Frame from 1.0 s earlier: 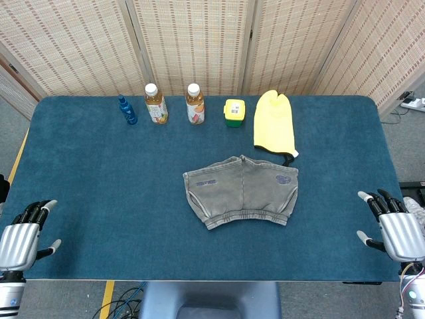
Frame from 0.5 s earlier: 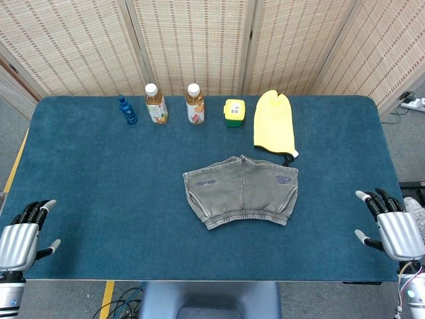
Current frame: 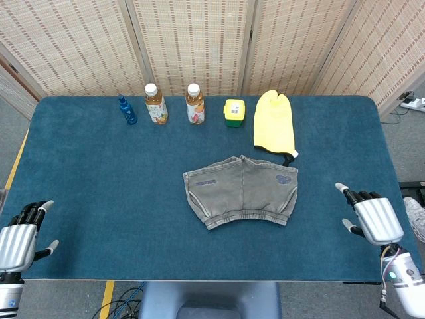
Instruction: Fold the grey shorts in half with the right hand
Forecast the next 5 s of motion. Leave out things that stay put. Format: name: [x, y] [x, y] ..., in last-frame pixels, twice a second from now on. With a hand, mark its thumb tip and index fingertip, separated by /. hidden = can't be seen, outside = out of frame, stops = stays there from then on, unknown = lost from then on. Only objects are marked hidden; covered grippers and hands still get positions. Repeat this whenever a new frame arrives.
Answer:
grey shorts: [242, 191] [242, 191] [242, 191] [242, 191] [246, 191] [259, 193] [247, 193] [236, 193] [231, 194] stops
left robot hand: [57, 242]/[52, 202] [52, 245]/[46, 205] [52, 243]/[46, 204] [52, 244]/[46, 205] [51, 245]/[45, 206] [52, 243]/[47, 204] [49, 243]/[43, 204] [45, 245]/[38, 206] [42, 245]/[35, 206] [42, 246]/[35, 207] [45, 241]/[39, 201]
right robot hand: [344, 221]/[337, 185] [319, 214]/[309, 187] [303, 208]/[290, 185] [293, 203]/[281, 185] [293, 196]/[285, 186] [305, 192]/[297, 183] [268, 187]/[260, 180] [233, 194]/[224, 187] [216, 200]/[208, 195] [216, 205]/[189, 187] [255, 191]/[231, 165]

